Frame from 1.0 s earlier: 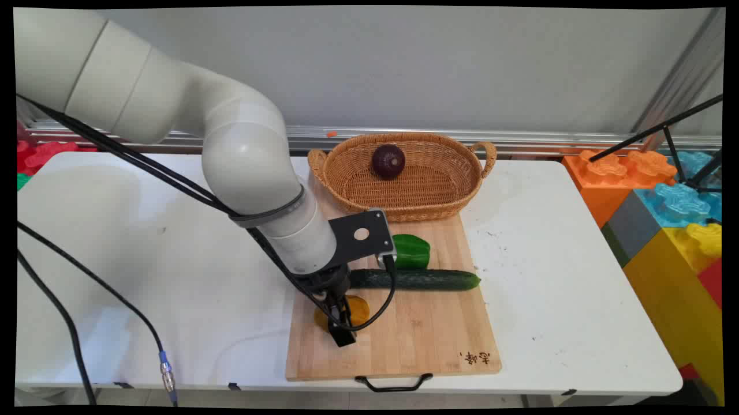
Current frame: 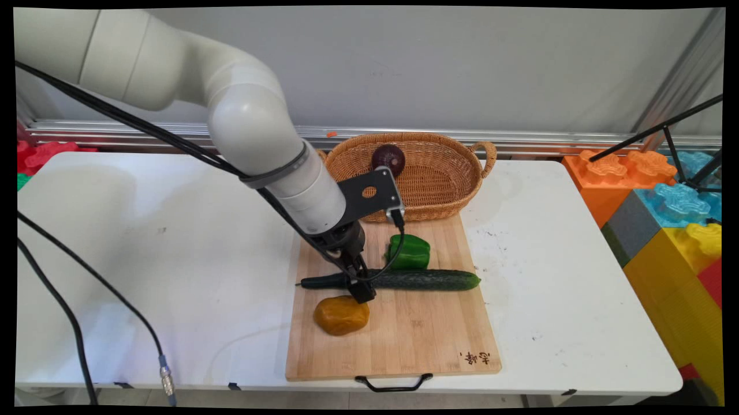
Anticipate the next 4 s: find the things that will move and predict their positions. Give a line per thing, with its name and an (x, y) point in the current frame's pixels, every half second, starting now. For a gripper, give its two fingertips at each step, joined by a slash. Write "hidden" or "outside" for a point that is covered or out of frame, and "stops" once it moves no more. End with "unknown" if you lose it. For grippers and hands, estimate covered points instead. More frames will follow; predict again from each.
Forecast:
long green cucumber: (389, 280) (389, 280) (389, 280) (410, 259) (431, 238) (450, 215) (437, 165) (419, 165) (412, 183)
black robot gripper: (365, 300)/(359, 272) (363, 305)/(357, 275) (366, 301)/(360, 274) (385, 277)/(381, 254) (405, 252)/(401, 233) (422, 225)/(420, 209) (407, 174)/(406, 159) (392, 169)/(392, 153) (391, 181)/(391, 160)

